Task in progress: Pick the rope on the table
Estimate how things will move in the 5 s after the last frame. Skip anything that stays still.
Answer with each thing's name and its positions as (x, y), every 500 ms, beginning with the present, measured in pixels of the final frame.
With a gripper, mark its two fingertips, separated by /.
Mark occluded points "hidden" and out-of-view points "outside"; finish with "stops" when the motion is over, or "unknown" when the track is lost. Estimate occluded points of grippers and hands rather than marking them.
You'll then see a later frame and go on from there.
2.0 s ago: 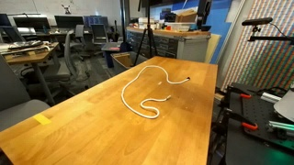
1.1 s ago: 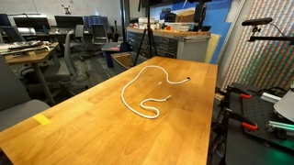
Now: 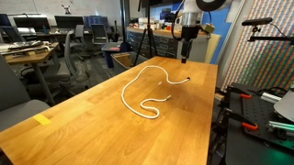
gripper: (186, 58)/(184, 63) (180, 63)/(176, 70) (179, 68)/(175, 75) (178, 68)/(172, 74) (178, 52)/(176, 57) (181, 43)/(181, 47) (176, 52)/(178, 53) (170, 64)/(173, 69) (177, 72)/(179, 79) (183, 77)/(185, 83) (178, 81)/(180, 86)

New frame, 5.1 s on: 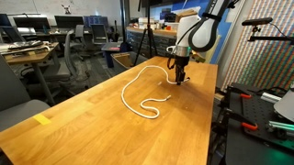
white rope with black tip: (149, 93) (148, 94) (144, 94) (146, 97) (146, 98) (147, 99) (147, 102) (146, 111) (145, 117) stops
gripper: (177, 81)/(178, 85) (173, 83)/(174, 84) (153, 74)/(153, 74) (159, 87)/(160, 87) (180, 79)/(180, 79) (181, 77)/(182, 77) (161, 91)/(167, 91) (157, 78)/(167, 81) (170, 75)/(177, 83) (171, 80)/(178, 87) (167, 89)/(175, 97)

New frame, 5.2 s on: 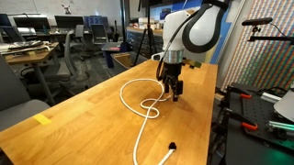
white rope with black tip: (145, 117) (145, 116) (146, 116) (149, 115) (150, 114) (148, 115) (147, 116) stops
gripper: (167, 93)/(175, 101) (167, 97)/(170, 100) (168, 92)/(168, 93) (182, 67)/(183, 68) (181, 57)/(181, 58) (155, 61)/(155, 61) (145, 74)/(145, 74) (131, 74)/(131, 75) (133, 81)/(133, 82) (134, 78)/(132, 80) (125, 72)/(121, 74)

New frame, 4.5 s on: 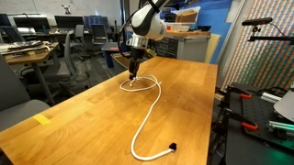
gripper: (134, 77)/(132, 80) (124, 72)/(121, 74) (125, 76)/(123, 82) (128, 81)/(127, 89) (131, 89)/(129, 95) (129, 90)/(129, 91) (129, 79)/(128, 80) (140, 56)/(139, 57) (153, 71)/(151, 73) (146, 65)/(142, 71) (141, 58)/(141, 66)

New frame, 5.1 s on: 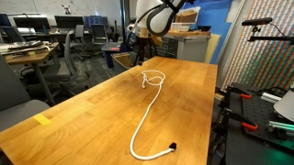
white rope with black tip: (150, 116) (150, 116) (150, 116) (150, 116) (150, 116) (150, 116) (150, 116) (149, 116) (146, 105) (143, 84) (139, 63)
gripper: (140, 57)/(140, 65) (140, 56)/(143, 63) (145, 61)/(152, 68) (146, 71)/(154, 77) (143, 70)/(152, 75) (139, 71)/(147, 76) (141, 78)/(144, 79) (140, 77)/(141, 78) (135, 71)/(135, 72) (124, 36)/(124, 36) outside

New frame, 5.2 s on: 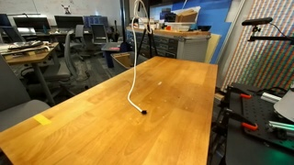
white rope with black tip: (138, 54) (143, 43) (148, 31) (148, 44) (148, 59) (156, 62) (164, 67) (164, 68) stops
gripper: outside outside outside outside (149, 28)/(149, 28) (169, 34)/(169, 35) (178, 39)/(177, 42) (181, 54)/(181, 64) (172, 68)/(171, 77) (157, 63)/(156, 73) (152, 72)/(152, 79)

